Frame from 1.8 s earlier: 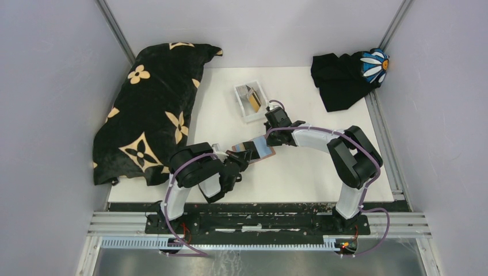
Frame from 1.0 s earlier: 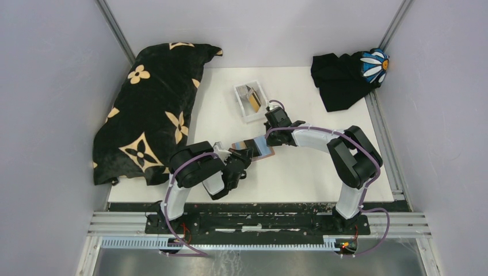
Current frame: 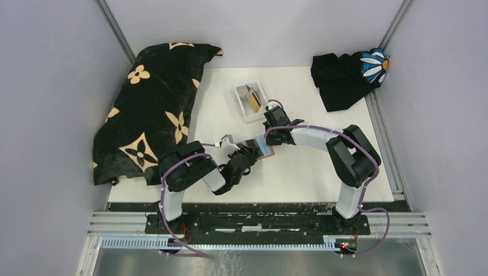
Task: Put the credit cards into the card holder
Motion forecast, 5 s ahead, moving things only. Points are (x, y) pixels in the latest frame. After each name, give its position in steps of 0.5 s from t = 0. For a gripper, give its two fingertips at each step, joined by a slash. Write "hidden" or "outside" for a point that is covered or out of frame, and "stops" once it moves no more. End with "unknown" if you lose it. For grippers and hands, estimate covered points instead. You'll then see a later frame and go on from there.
robot's left gripper: (255, 149)/(258, 148) (252, 151)/(263, 146) (246, 153)/(259, 147) (243, 153)/(255, 149) (246, 152)/(252, 150) (248, 150)/(254, 149) (242, 151)/(249, 148) (240, 150)/(248, 147) (240, 146)/(248, 143) stops

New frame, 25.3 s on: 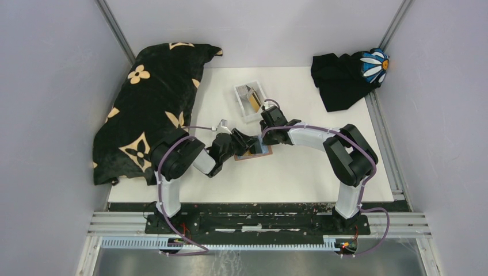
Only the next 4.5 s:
robot's left gripper: (254, 143)/(257, 140) (252, 145)/(256, 141) (250, 146)/(256, 141) (250, 146)/(255, 142) (248, 148)/(253, 143) (245, 149)/(250, 145) (243, 150)/(246, 148) stops
robot's right gripper: (263, 143)/(266, 142) (261, 142)/(268, 141) (260, 143)/(268, 141) (272, 145)/(281, 144) (273, 142)/(281, 141) (259, 135)/(259, 135) (247, 139)/(247, 139) (243, 142)/(243, 142) (245, 143)/(245, 143) (247, 141)/(247, 141)

